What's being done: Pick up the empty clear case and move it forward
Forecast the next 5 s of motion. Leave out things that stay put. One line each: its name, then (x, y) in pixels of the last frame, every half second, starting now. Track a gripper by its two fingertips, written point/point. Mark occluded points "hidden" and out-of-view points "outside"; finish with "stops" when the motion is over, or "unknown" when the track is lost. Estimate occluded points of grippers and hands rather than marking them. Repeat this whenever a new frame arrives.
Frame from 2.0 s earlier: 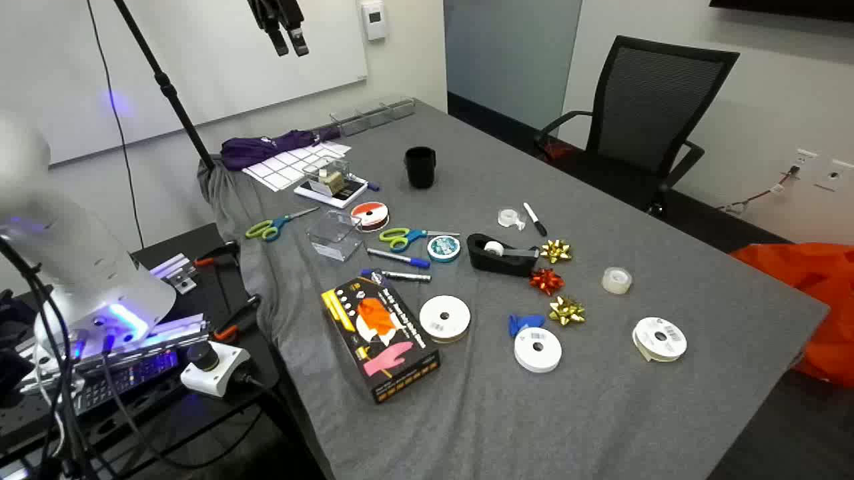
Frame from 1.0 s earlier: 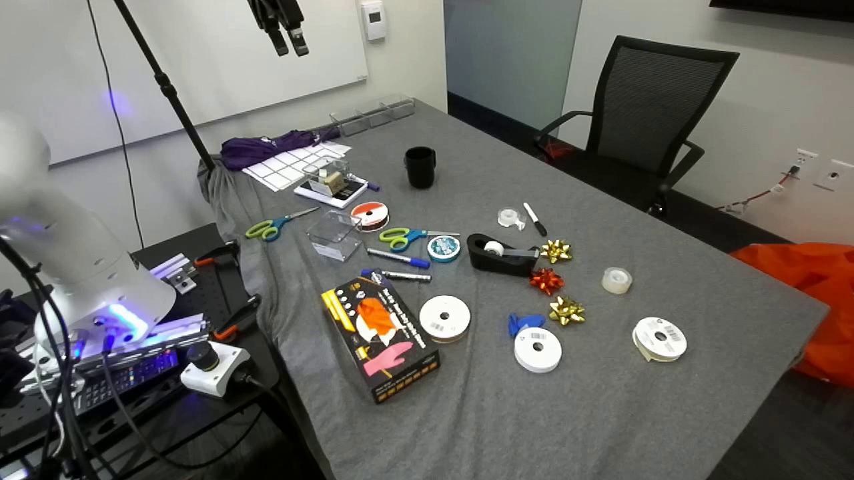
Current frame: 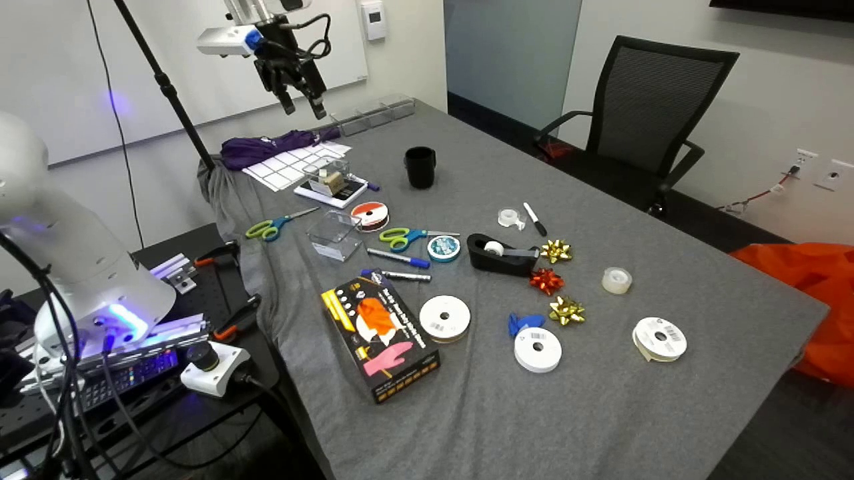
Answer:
empty clear plastic case: (335, 236) (335, 236) (335, 236) (335, 236) (335, 236) (335, 236) (335, 236) (335, 236) (335, 236) (330, 230) (323, 221)
gripper: (322, 112)/(294, 110) (321, 136)/(291, 130) (320, 144)/(290, 138) (323, 181)/(295, 172) (339, 197)/(310, 188) (347, 201)/(319, 192) (339, 217)/(311, 208) (342, 227)/(312, 220) (343, 225)/(315, 216) (325, 228)/(299, 219) (316, 225)/(304, 221)

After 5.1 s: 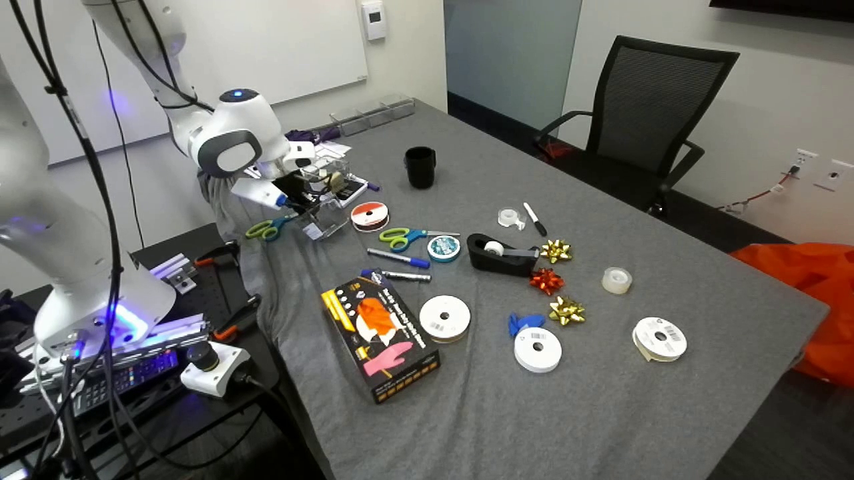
empty clear plastic case: (322, 219) (327, 218) (332, 218) (334, 211) (335, 200) (357, 168) (373, 153) (388, 142) (405, 148) (425, 159) (444, 164)
red and white ribbon spool: (370, 216) (380, 215) (391, 215) stops
gripper: (315, 221)/(306, 218) (315, 207)/(311, 206) (318, 206)/(316, 205) (316, 207)/(315, 207) (318, 191)/(317, 190) (342, 156)/(341, 156) (360, 128)/(359, 128) (374, 123)/(373, 122) (394, 122)/(393, 121) (419, 144)/(418, 144) (439, 146)/(439, 146)

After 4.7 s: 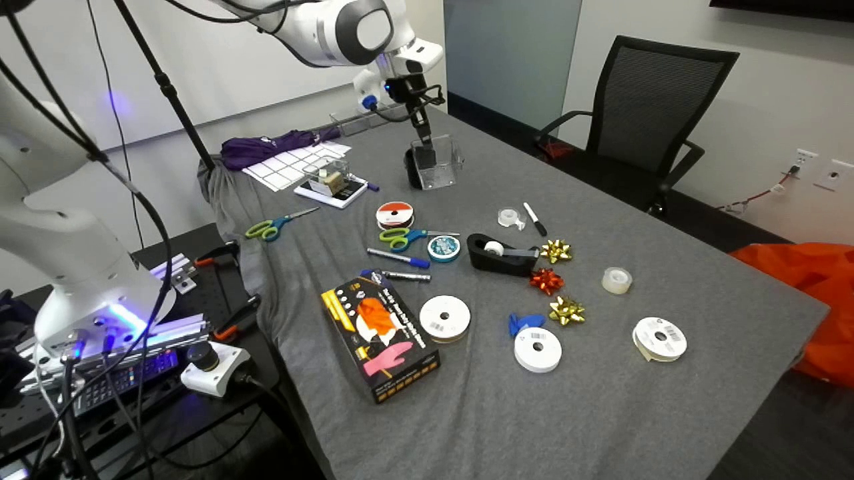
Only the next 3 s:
empty clear plastic case: (436, 161) (451, 166) (464, 179) (476, 192) (476, 198) (475, 204) (475, 208)
gripper: (429, 146)/(429, 145) (444, 150)/(444, 150) (449, 166)/(449, 165) (468, 179)/(467, 178) (477, 183)/(473, 177) (476, 173)/(465, 162) (460, 145)/(445, 131)

